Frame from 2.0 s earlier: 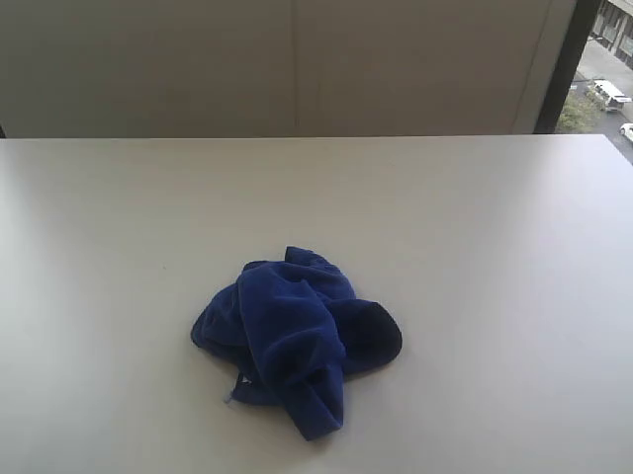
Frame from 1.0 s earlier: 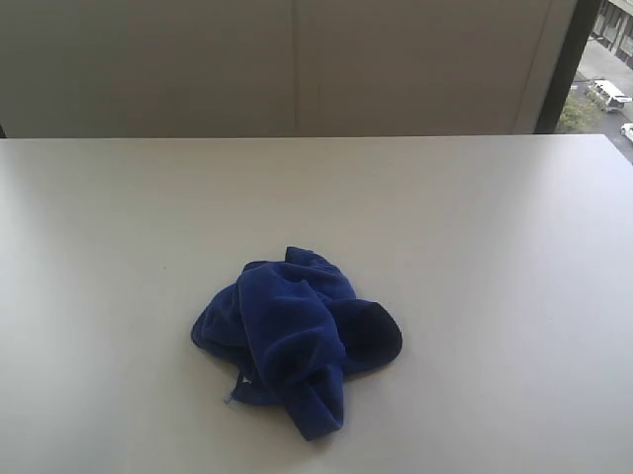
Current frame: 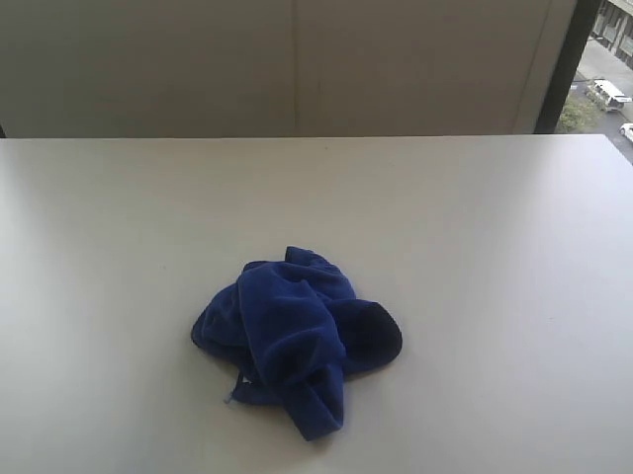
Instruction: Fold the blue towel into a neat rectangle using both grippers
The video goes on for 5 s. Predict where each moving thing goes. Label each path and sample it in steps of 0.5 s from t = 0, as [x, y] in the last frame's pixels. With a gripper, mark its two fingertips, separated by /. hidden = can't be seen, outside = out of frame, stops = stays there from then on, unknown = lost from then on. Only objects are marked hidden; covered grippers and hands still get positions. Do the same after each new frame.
blue towel: [294, 334] [294, 334] [294, 334] [294, 333] [282, 331] [218, 329] [158, 341] [151, 344] [153, 345] [159, 344] [163, 343]
robot's left gripper: outside [177, 281]/[180, 283] [279, 313]/[315, 347] [280, 312]/[317, 340] [293, 274]/[297, 277] [63, 191]/[67, 198] outside outside outside [0, 155]/[5, 163] outside/[3, 148]
robot's right gripper: outside outside outside outside outside outside outside outside outside [333, 416]/[333, 416] outside/[254, 425]

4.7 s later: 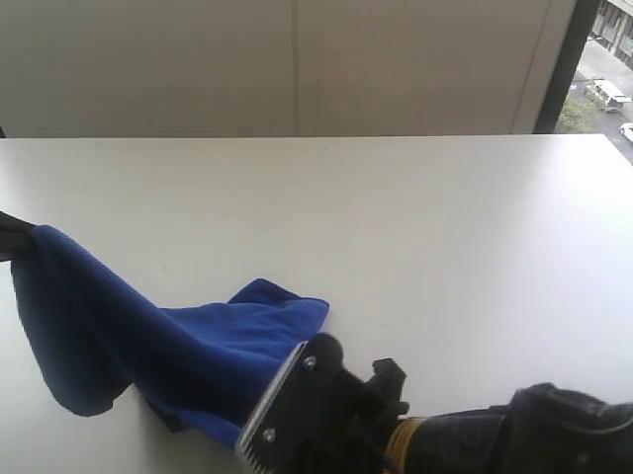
blue towel: [162, 344] [163, 342] [156, 330] [193, 318] [248, 308] [272, 281] [227, 288] [209, 355] [289, 351] [288, 362] [286, 322]
robot's left gripper: outside/[3, 152] outside/[3, 148] outside outside outside outside outside outside outside outside [106, 138]/[109, 144]
robot's right gripper: outside/[290, 450] [205, 471]/[240, 410] [291, 404]/[317, 372] [412, 302]/[413, 301] [508, 184]/[509, 182] [536, 137]/[538, 136] [311, 97]/[313, 96] [438, 280]/[438, 280] [602, 276]/[603, 276] [551, 279]/[552, 278] [482, 209]/[483, 209]

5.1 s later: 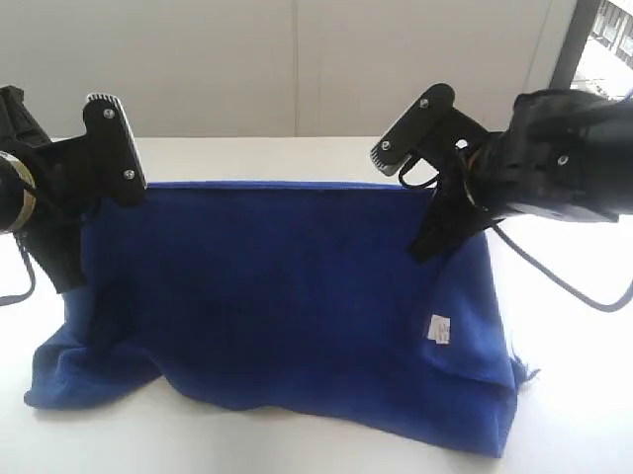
blue towel: [287, 306] [279, 316] [315, 299] [330, 294] [328, 298] [324, 303] [315, 312] [315, 312] [315, 312] [318, 315] [322, 319]
robot's left gripper: [116, 145]/[119, 150] [9, 123]/[67, 179] [50, 128]/[87, 150] [84, 202]/[88, 204] [138, 315]/[141, 317] [82, 343]/[85, 346] [84, 342]/[86, 345] [99, 280]/[102, 282] [21, 208]/[25, 210] [30, 205]/[35, 208] [41, 195]/[46, 197]
robot's right gripper: [467, 197]/[468, 196] [503, 205]/[556, 157] [517, 158]/[576, 94] [538, 128]/[606, 62] [521, 138]/[588, 76] [554, 148]/[628, 104] [550, 180]/[621, 150] [591, 289]/[591, 289] [583, 347]/[583, 347] [619, 368]/[620, 368] [567, 336]/[567, 336]

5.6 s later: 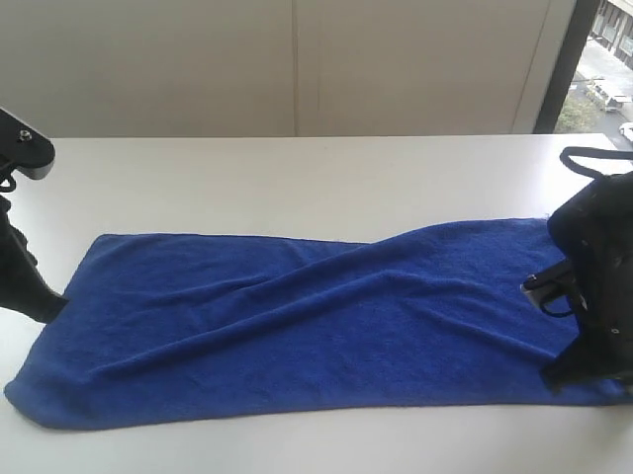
blue towel: [326, 323] [326, 323] [327, 324] [333, 329] [340, 334] [346, 338] stops
robot's left gripper: [43, 193]/[47, 195] [43, 193]/[48, 195] [44, 192]/[49, 194] [44, 192]/[49, 194] [44, 192]/[49, 194] outside [53, 308]/[55, 312] [111, 340]/[114, 341] [50, 280]/[52, 280] outside outside
robot's right gripper: outside outside [608, 368]/[608, 368] outside [620, 339]/[620, 339] [299, 328]/[299, 328] [333, 326]/[333, 326] [436, 280]/[436, 280] [305, 341]/[305, 341] [105, 404]/[121, 383] [42, 452]/[77, 406]

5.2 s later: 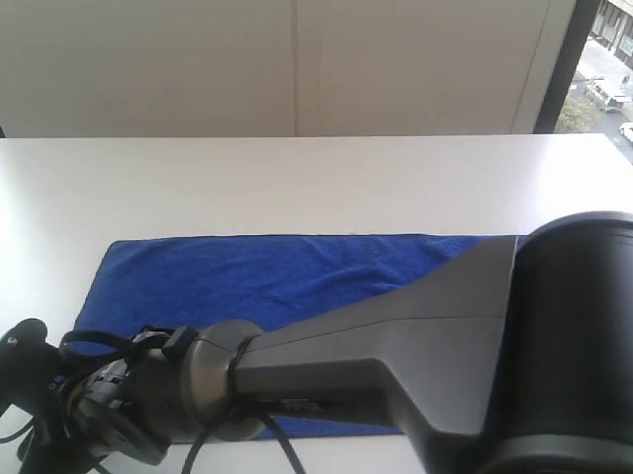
robot's right gripper: [46, 454]/[75, 415] [79, 420]/[81, 419] [78, 445]/[80, 444] [33, 439]/[78, 405] [80, 446]/[80, 446] [98, 420]/[98, 420] [80, 431]/[80, 431] [50, 436]/[50, 436] [54, 457]/[54, 456] outside [253, 317]/[253, 317]

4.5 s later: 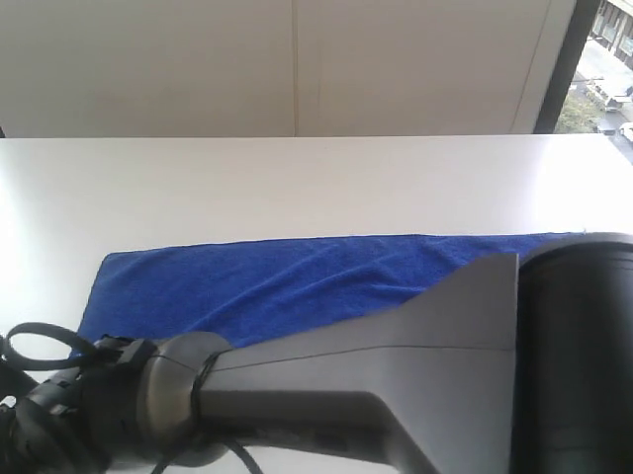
blue towel: [342, 343] [342, 343] [342, 343] [343, 344] [344, 347] [344, 347] [344, 346] [351, 339] [367, 331] stops
robot's left gripper: outside outside outside outside outside [1, 234]/[4, 233] [8, 228]/[11, 227] [8, 228]/[11, 226] [8, 227]/[11, 226] outside outside
robot's right gripper: outside [253, 317]/[253, 317] [420, 396]/[420, 396] [433, 410]/[433, 410] [410, 328]/[410, 328] [572, 237]/[573, 237] [559, 236]/[559, 236] [558, 233]/[558, 233] [584, 231]/[585, 231] [590, 219]/[590, 219] [592, 281]/[592, 281]

